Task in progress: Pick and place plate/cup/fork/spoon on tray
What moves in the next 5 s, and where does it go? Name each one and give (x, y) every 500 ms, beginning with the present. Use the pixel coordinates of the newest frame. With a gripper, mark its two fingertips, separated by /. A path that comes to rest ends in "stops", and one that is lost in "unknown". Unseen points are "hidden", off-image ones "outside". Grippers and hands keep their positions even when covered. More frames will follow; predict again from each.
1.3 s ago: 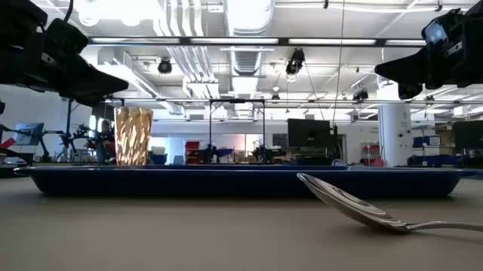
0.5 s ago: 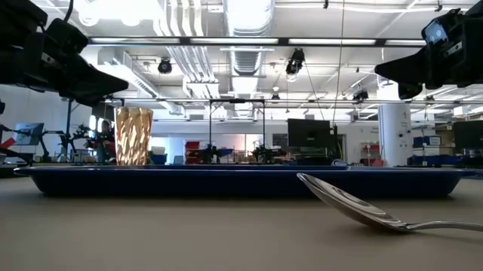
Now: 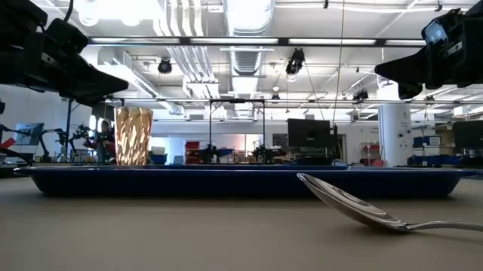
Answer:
left gripper: (128, 86)/(126, 83) (128, 83)/(126, 80) (128, 80)/(127, 77) (128, 78)/(127, 75) outside outside outside (131, 39)/(135, 37) (134, 70)/(141, 67) (136, 82)/(145, 77) (134, 98)/(142, 94)

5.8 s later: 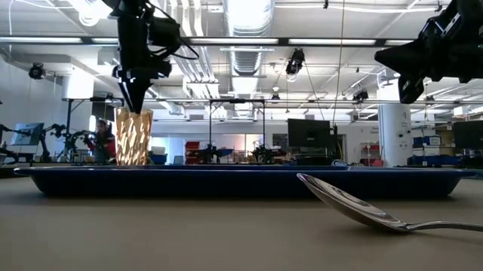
amber faceted cup: (133, 142) (130, 141) (170, 86) (208, 60) (243, 78) (278, 96) (198, 108) (165, 122) (164, 128) (173, 127) (176, 128)
left gripper: (137, 114)/(134, 113) (137, 125)/(134, 122) (171, 65)/(167, 64) (206, 36)/(200, 35) (241, 54)/(236, 52) (276, 72)/(271, 69) (201, 87)/(197, 84) (169, 100)/(164, 98) (167, 103)/(163, 100) (175, 97)/(171, 94) (174, 96)/(177, 92)

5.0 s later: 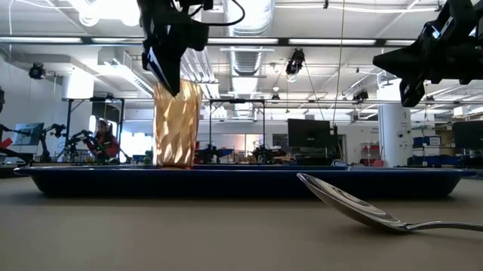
left gripper: (174, 96)/(177, 93) (176, 84)/(179, 81) (194, 42)/(198, 34) (181, 14)/(186, 8) (163, 8)/(166, 3) outside outside outside outside outside outside
right gripper: (374, 59)/(373, 62) (374, 59)/(373, 62) (377, 40)/(376, 43) (378, 36)/(377, 39) (374, 57)/(375, 61) (366, 97)/(372, 99) (358, 145)/(370, 145) (361, 153)/(374, 151) (369, 165)/(382, 163) (365, 171)/(376, 170) (371, 174)/(377, 174)

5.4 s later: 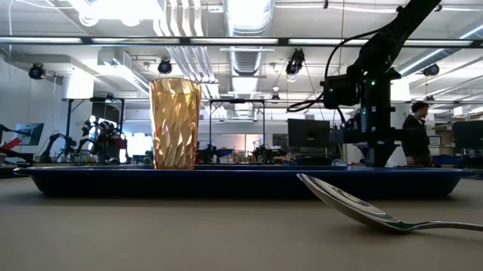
metal fork: hidden (369, 123) (362, 135) (358, 168) (364, 169) (363, 171) (362, 177) stops
right gripper: (375, 177)/(378, 177) (365, 123)/(369, 123) (355, 136)/(360, 136) (354, 172)/(359, 172) (361, 174)/(367, 175) (359, 173)/(367, 173) (341, 145)/(352, 148) (291, 42)/(297, 58) outside outside outside

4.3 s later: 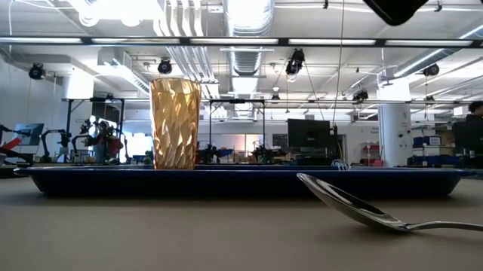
spoon with orange handle: (400, 215) (400, 215) (394, 213) (387, 212) (382, 212) (382, 212) (382, 212) (382, 212) (382, 212) (383, 211) (375, 180)
right gripper: outside outside outside outside (451, 126)/(462, 129) (441, 139)/(449, 142) (435, 154)/(443, 156) (449, 179)/(461, 182) (470, 213)/(481, 216) (472, 226)/(481, 233) (430, 195)/(439, 203)

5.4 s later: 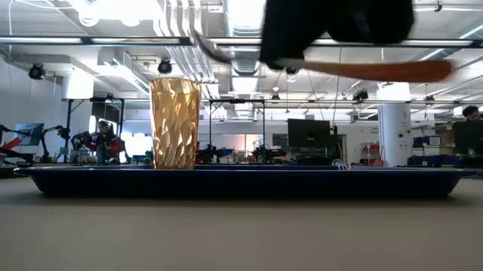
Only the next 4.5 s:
spoon with orange handle: (325, 63) (322, 89) (320, 115) (320, 139) (328, 151) (335, 164) (341, 174) (338, 177) stops
right gripper: (268, 63)/(281, 68) (285, 90)/(295, 93) (301, 118)/(309, 119) (316, 142)/(322, 142) (323, 153)/(329, 153) (330, 165)/(336, 165) (335, 174)/(342, 174) (332, 174)/(342, 174) (330, 175)/(343, 173) (327, 173)/(342, 171)

